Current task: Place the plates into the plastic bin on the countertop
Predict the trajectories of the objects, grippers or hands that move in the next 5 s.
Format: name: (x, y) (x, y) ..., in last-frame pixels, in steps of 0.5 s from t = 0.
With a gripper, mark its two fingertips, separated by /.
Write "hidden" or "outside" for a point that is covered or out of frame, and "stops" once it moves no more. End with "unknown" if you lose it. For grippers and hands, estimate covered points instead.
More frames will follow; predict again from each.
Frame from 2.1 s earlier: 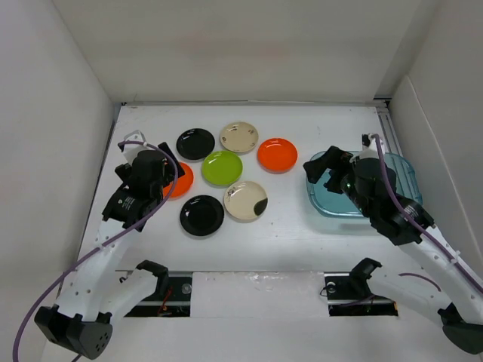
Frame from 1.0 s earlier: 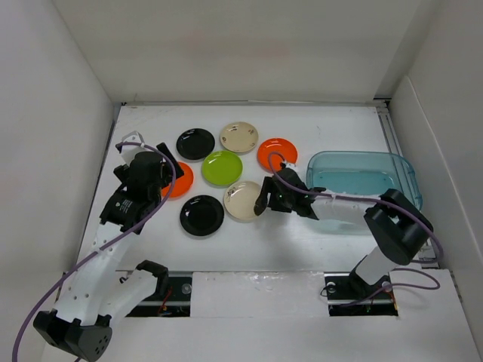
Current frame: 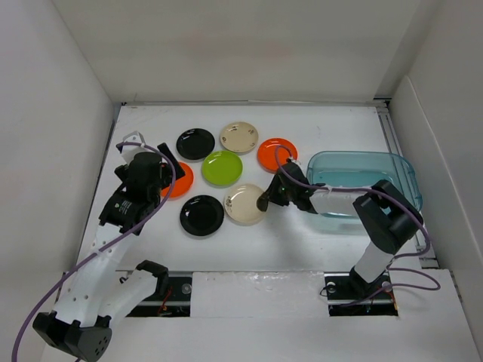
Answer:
cream plate with dark patch: (245, 204) (258, 190) (317, 159) (337, 179) (334, 191) stops
black plate: (202, 215) (202, 215) (202, 215) (202, 215) (202, 215) (202, 215) (201, 216) (228, 192) (299, 145) (343, 171) (336, 182)
robot's right gripper: (263, 196)/(266, 197) (268, 193)/(268, 193) (342, 165)/(342, 165) (354, 190)/(354, 190) (341, 172)/(355, 192) (246, 175)/(267, 177) (216, 207)/(225, 207) (221, 209)/(221, 209) (322, 153)/(322, 153) (358, 184)/(358, 184) (348, 176)/(357, 192)

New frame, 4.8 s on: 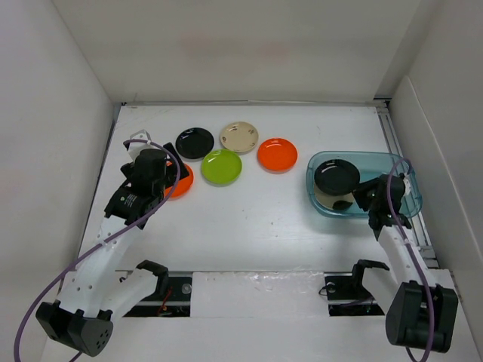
black plate: (337, 177) (335, 190) (335, 190) (335, 190) (335, 190) (335, 190) (335, 190) (335, 190) hidden hidden hidden
green plate: (221, 166) (221, 166) (221, 166) (225, 163) (236, 154) (247, 146) (309, 159) (336, 179) (335, 188) stops
robot's left gripper: (152, 177)/(180, 164) (152, 177)/(180, 164) (152, 178)/(180, 165) (151, 178)/(179, 165) (150, 178)/(178, 165) (151, 178)/(178, 165) (151, 178)/(179, 165) (151, 178)/(179, 164) (151, 178)/(179, 164) (151, 178)/(179, 165) (140, 185)/(166, 168)
robot's right gripper: (351, 184)/(354, 189) (343, 167)/(354, 185) (246, 161)/(264, 168) (234, 167)/(245, 172) (238, 170)/(238, 170) (268, 153)/(268, 153) (354, 175)/(354, 175) (348, 191)/(349, 192) (345, 177)/(355, 196) (270, 146)/(286, 155) (196, 187)/(211, 191)

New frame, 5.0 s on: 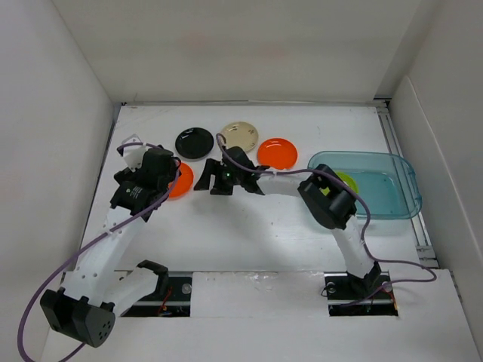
orange plate: (173, 179) (173, 179) (179, 182) (293, 141) (338, 172) (336, 185) (335, 189) stops
robot's left gripper: (140, 185)/(166, 168) (137, 186)/(163, 167) (138, 185)/(164, 167) (144, 181)/(171, 165) (145, 181)/(173, 165) (145, 180)/(173, 165) (151, 181)/(177, 166) (182, 199)/(196, 178) (187, 168)/(195, 148) (191, 159)/(192, 154) (186, 156)/(187, 155)
robot's right gripper: (196, 187)/(211, 191) (188, 178)/(193, 181) (198, 181)/(198, 181) (311, 152)/(311, 152) (351, 187)/(351, 187) (347, 186)/(352, 196) (349, 170)/(359, 187) (322, 172)/(332, 182) (322, 174)/(333, 182) (325, 170)/(337, 178) (324, 171)/(336, 178)

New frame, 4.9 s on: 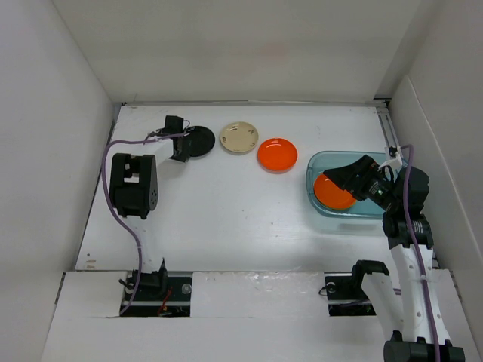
black plate: (196, 141) (218, 115) (273, 149) (312, 166) (338, 183) (339, 187) stops
beige patterned plate: (239, 137) (239, 137) (239, 137) (239, 137) (239, 137) (239, 137) (239, 137) (239, 137) (240, 136) (231, 142) (277, 148)
robot's left gripper: (188, 156)/(188, 155) (204, 130)/(205, 129) (263, 160)/(264, 160) (269, 173)/(287, 167) (231, 165)/(254, 154) (218, 164)/(240, 152) (210, 166)/(232, 153) (210, 155)/(229, 141) (223, 143)/(224, 142) (216, 143)/(217, 142) (257, 144)/(258, 144)
robot's right gripper: (325, 171)/(337, 179) (308, 173)/(318, 178) (310, 158)/(322, 166) (319, 165)/(319, 166) (352, 187)/(353, 188) (348, 181)/(357, 198) (358, 164)/(368, 184) (340, 170)/(350, 185) (337, 174)/(348, 187) (331, 175)/(340, 182) (315, 162)/(325, 170)

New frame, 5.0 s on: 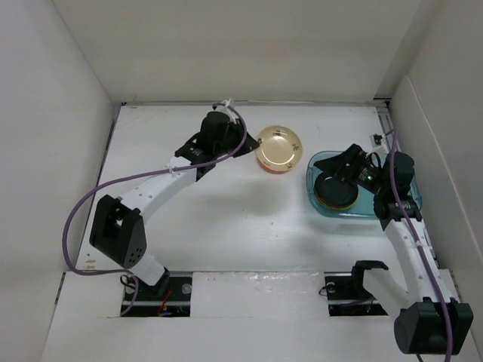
beige patterned plate: (278, 148) (300, 154) (339, 171) (342, 185) (338, 188) stops
orange plate: (277, 155) (277, 155) (277, 155) (277, 155) (277, 155) (277, 155) (276, 153) (272, 151) (274, 157) (294, 159) (329, 173)
robot's left gripper: (257, 144)/(259, 144) (260, 157)/(280, 154) (247, 162)/(271, 156) (243, 165)/(265, 158) (245, 162)/(267, 156) (252, 156)/(262, 153) (260, 152)/(261, 152) (248, 156)/(249, 155) (255, 154)/(256, 154) (239, 163)/(260, 158) (221, 153)/(245, 145)
robot's right gripper: (315, 162)/(325, 170) (306, 163)/(306, 164) (352, 178)/(352, 179) (348, 177)/(357, 195) (349, 173)/(362, 193) (346, 170)/(358, 188) (341, 171)/(353, 188) (333, 172)/(345, 186) (300, 173)/(311, 182) (291, 166)/(291, 166) (352, 184)/(352, 184)

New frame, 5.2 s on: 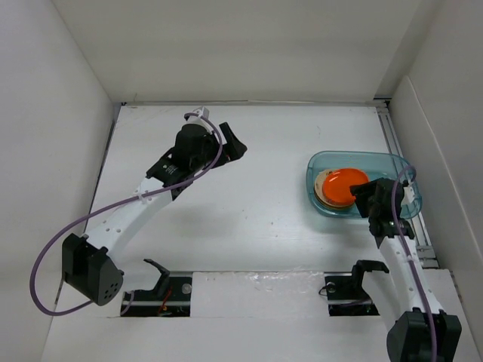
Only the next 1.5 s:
robot's left gripper: (221, 155)/(245, 147) (215, 158)/(240, 150) (154, 166)/(183, 155) (132, 189)/(160, 177)
robot's right gripper: (352, 186)/(358, 198) (361, 166)/(372, 187) (382, 183)/(401, 197) (399, 222)/(419, 227)

